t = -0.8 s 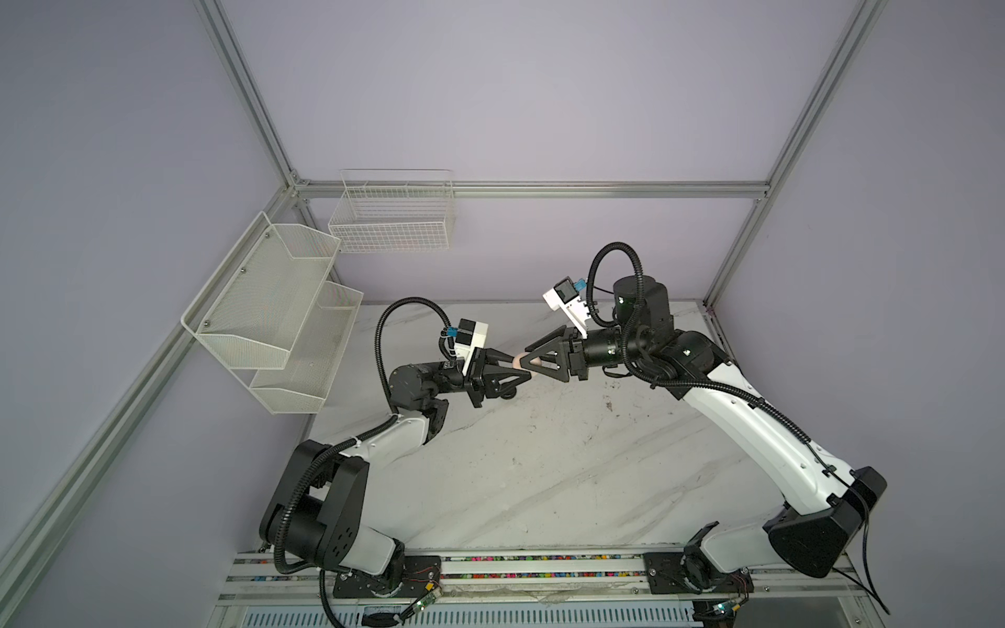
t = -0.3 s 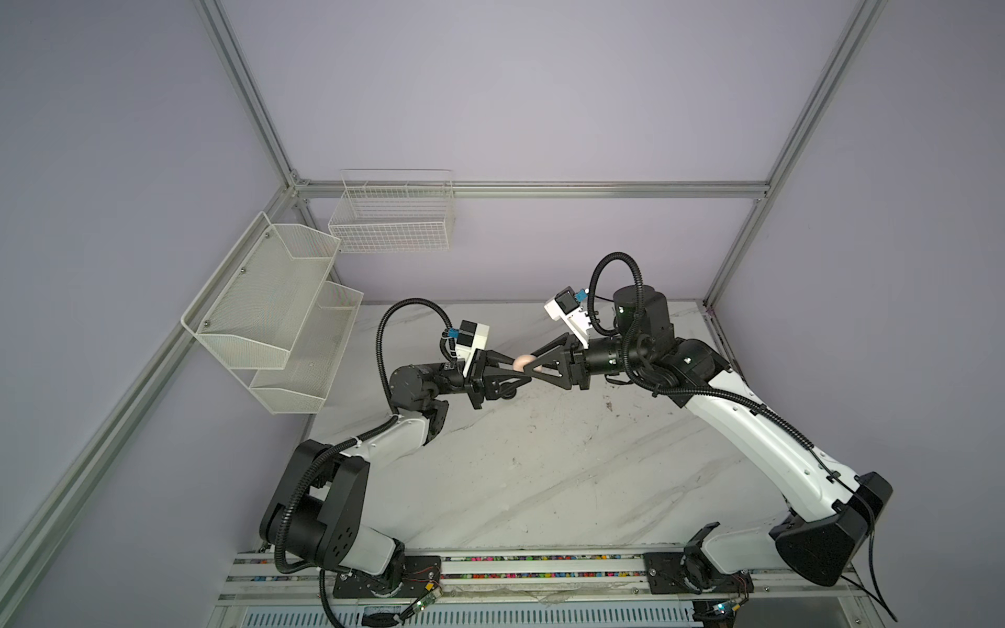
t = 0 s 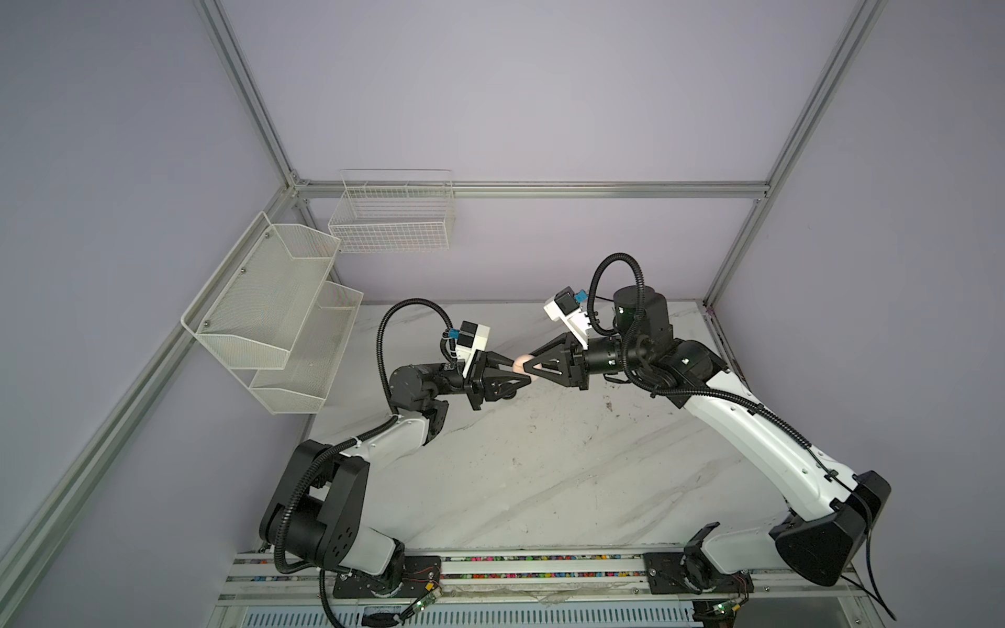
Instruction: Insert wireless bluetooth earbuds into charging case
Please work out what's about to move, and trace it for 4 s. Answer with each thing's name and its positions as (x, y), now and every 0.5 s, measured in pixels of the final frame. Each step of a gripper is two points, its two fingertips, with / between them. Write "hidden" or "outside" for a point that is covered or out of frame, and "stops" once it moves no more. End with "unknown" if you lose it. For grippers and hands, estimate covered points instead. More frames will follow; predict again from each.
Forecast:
round pink charging case: (523, 364) (523, 366) (523, 367) (526, 373) (533, 398) (515, 435) stops
robot's left gripper: (530, 370)/(530, 378) (531, 371)/(530, 379) (531, 372)/(530, 380) (530, 364)/(528, 381) (500, 383)/(505, 399) (489, 386)/(498, 397) (488, 387)/(497, 397) (487, 386)/(496, 397) (469, 386)/(490, 394)
robot's right gripper: (523, 368)/(525, 360) (523, 374)/(525, 363) (524, 373)/(525, 365) (524, 374)/(526, 366) (532, 400)/(534, 395) (511, 441)/(514, 437) (507, 439)/(510, 435) (512, 433)/(517, 425) (532, 404)/(546, 391)

